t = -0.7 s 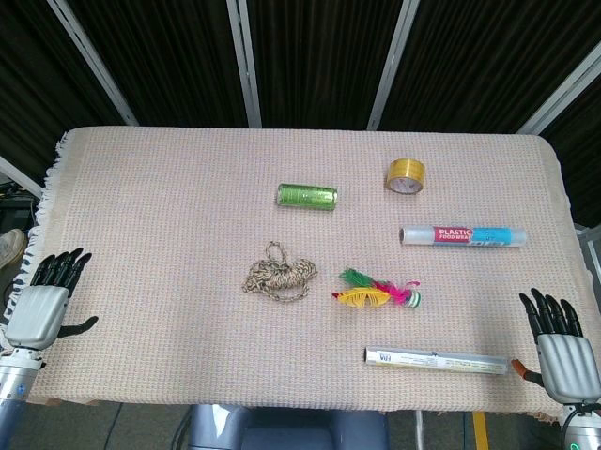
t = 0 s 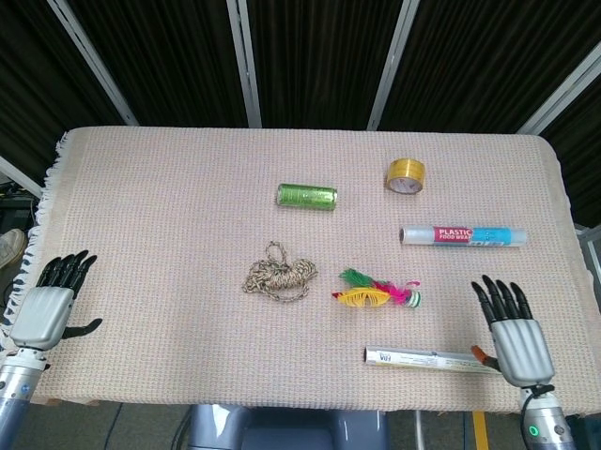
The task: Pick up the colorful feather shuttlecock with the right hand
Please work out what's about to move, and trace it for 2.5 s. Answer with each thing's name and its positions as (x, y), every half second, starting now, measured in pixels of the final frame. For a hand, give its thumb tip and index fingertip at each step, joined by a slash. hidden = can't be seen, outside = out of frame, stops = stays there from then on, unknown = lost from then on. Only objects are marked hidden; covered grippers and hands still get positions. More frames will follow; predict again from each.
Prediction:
colorful feather shuttlecock: (378, 291) (378, 291) (378, 291) (381, 291) (400, 293) (445, 294)
left robot hand: (101, 320)/(97, 256) (95, 317)/(88, 253) (89, 314)/(79, 251) (88, 313)/(78, 250) (90, 315)/(82, 251) (97, 321)/(90, 257)
right robot hand: (473, 347)/(472, 282) (379, 329)/(369, 283) (371, 307)/(355, 270) (370, 303)/(357, 282) (391, 302)/(382, 285) (447, 301)/(433, 269)

